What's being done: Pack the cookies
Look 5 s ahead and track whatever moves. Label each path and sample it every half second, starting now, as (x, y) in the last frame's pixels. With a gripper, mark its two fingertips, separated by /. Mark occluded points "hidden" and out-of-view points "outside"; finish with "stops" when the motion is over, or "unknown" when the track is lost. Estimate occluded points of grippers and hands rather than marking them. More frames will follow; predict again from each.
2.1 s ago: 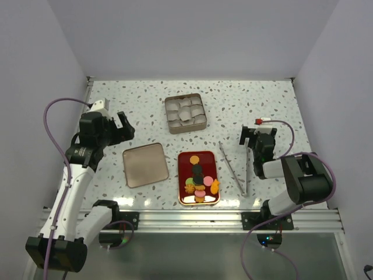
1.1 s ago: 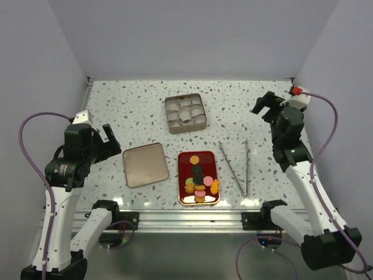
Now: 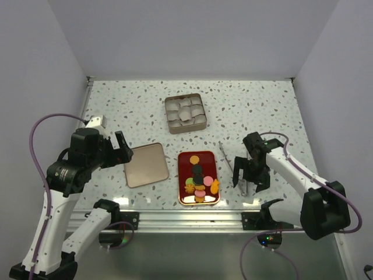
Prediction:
metal tongs: (239, 169) (239, 169) (240, 167) (240, 157) (241, 143) (235, 137) (213, 149) (197, 162) (195, 167) (194, 169) (188, 159)
robot's left gripper: (110, 156)/(132, 152) (108, 161)/(130, 155) (107, 164)/(129, 158) (109, 165)/(131, 159) (114, 160)/(135, 154) (117, 159)/(138, 154) (125, 155)/(146, 153) (131, 148)/(152, 149) (130, 146)/(151, 148) (127, 147)/(149, 149) (126, 147)/(148, 149)
robot's right gripper: (234, 186)/(255, 191) (232, 178)/(253, 182) (233, 179)/(248, 181) (236, 168)/(246, 169) (237, 141)/(248, 144) (237, 147)/(246, 150) (206, 158)/(216, 159) (195, 168)/(205, 169) (194, 178)/(204, 178) (195, 181)/(204, 181) (185, 171)/(192, 171)

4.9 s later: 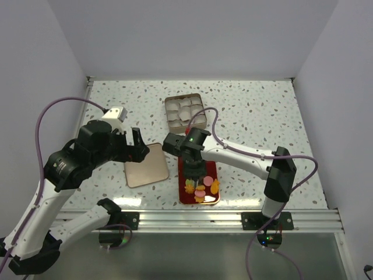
metal tongs: (194, 168) (179, 135) (190, 114) (189, 117) (189, 118) (193, 118) (198, 119) (204, 133) (200, 154) (199, 161) (209, 173)
round orange cookie: hidden (172, 127) hidden hidden hidden hidden (183, 116) stops
robot's left gripper: (126, 147)/(149, 149) (123, 147)/(146, 149) (127, 138)/(151, 138) (129, 137)/(153, 136) (129, 137)/(153, 136) (132, 137)/(156, 136) (133, 133)/(156, 133) stops
robot's right gripper: (191, 178)/(199, 178) (172, 137)/(179, 138) (189, 120)/(195, 121) (185, 122)/(191, 122) (188, 124)/(194, 124) (186, 123)/(196, 123) (191, 124)/(200, 123) (205, 149)/(214, 148) (200, 162)/(211, 161) (202, 169)/(212, 167) (211, 180)/(222, 178)

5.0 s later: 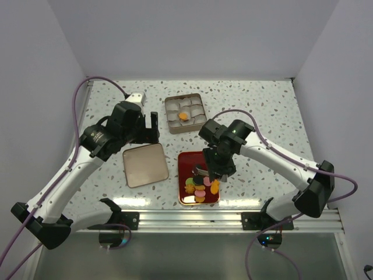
metal tongs: (210, 174) (205, 176) (203, 176) (184, 142) (181, 123) (181, 111) (176, 108) (176, 107) (176, 105) (183, 115) (204, 153)
black sandwich cookie: (197, 169) (197, 169) (196, 168) (176, 134) (173, 115) (174, 105) (170, 101) (171, 100) (174, 104) stops
robot's left gripper: (136, 133)/(159, 134) (135, 136)/(158, 137) (134, 136)/(157, 137) (133, 136)/(156, 137) (130, 134)/(154, 134) (130, 132)/(154, 132) (129, 132)/(153, 133) (130, 131)/(154, 133) (130, 131)/(153, 132) (127, 128)/(152, 129) (125, 131)/(149, 132)
robot's right gripper: (211, 181)/(222, 179) (206, 183)/(216, 181) (204, 183)/(212, 180) (183, 152)/(191, 151) (185, 112)/(192, 113) (179, 117)/(186, 117) (174, 114)/(180, 115) (175, 112)/(182, 113) (173, 112)/(183, 114) (177, 110)/(187, 111) (202, 163)/(214, 162)

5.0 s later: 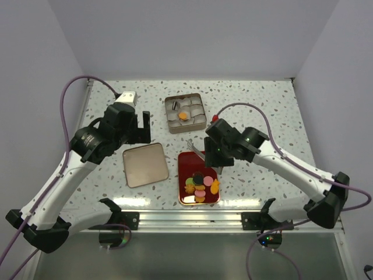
metal tongs: (206, 156) (212, 173) (208, 185) (203, 191) (202, 195) (202, 196) (198, 180) (195, 140) (191, 104) (187, 102) (186, 102)
black sandwich cookie: (198, 180) (198, 180) (198, 180) hidden hidden hidden hidden hidden (185, 96) stops
robot's left gripper: (125, 132)/(149, 133) (132, 137)/(155, 139) (134, 139)/(156, 141) (132, 139)/(155, 142) (132, 140)/(154, 143) (131, 140)/(154, 143) (132, 140)/(154, 143) (131, 139)/(154, 140) (126, 141)/(149, 140) (127, 142)/(151, 141) (129, 138)/(152, 139)
robot's right gripper: (205, 165)/(216, 165) (212, 181)/(224, 181) (207, 192)/(220, 191) (197, 202)/(210, 200) (203, 206)/(215, 204) (204, 207)/(212, 206) (198, 188)/(206, 187) (189, 138)/(197, 137) (191, 112)/(197, 112) (187, 108)/(193, 109) (186, 109)/(194, 111)

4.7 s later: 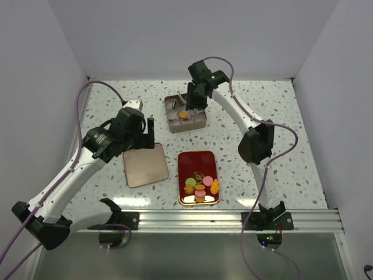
metal tongs: (188, 102) (185, 102) (186, 101) (185, 105) (185, 106) (187, 105) (190, 103) (195, 133) (202, 171) (203, 188) (199, 190)
robot's left gripper: (129, 140)/(152, 140) (128, 138)/(152, 139) (128, 138)/(152, 138) (127, 138)/(151, 137) (126, 139)/(150, 138) (126, 140)/(150, 138) (126, 141)/(149, 139) (126, 141)/(150, 140) (135, 140)/(158, 140) (134, 146)/(156, 145) (132, 147)/(154, 147)
robot's right gripper: (188, 110)/(194, 110) (184, 108)/(194, 110) (186, 108)/(193, 109) (181, 110)/(186, 111) (182, 115)/(187, 116) (186, 113)/(191, 114) (185, 106)/(190, 107) (199, 137)/(206, 137) (210, 182)/(221, 180) (206, 196)/(218, 191) (202, 198)/(210, 194)

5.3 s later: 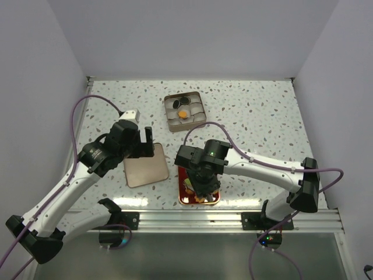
metal tongs: (198, 188) (184, 162) (191, 127) (200, 102) (195, 96) (194, 97) (198, 99) (197, 104) (194, 114) stops
round green cookie: (189, 183) (175, 154) (185, 117) hidden (191, 89) (191, 91) (195, 92) (195, 95) stops
robot's left gripper: (131, 148)/(153, 147) (129, 147)/(152, 147) (128, 145)/(151, 146) (128, 144)/(151, 144) (128, 142)/(151, 143) stops
robot's right gripper: (200, 197)/(208, 194) (183, 175)/(190, 173) (191, 141)/(198, 140) (198, 113)/(205, 113) (194, 101)/(200, 103) (193, 103)/(198, 105) (196, 109)/(201, 110) (196, 105)/(207, 108) (198, 102)/(209, 105) (192, 113)/(211, 114) (193, 125)/(212, 123)

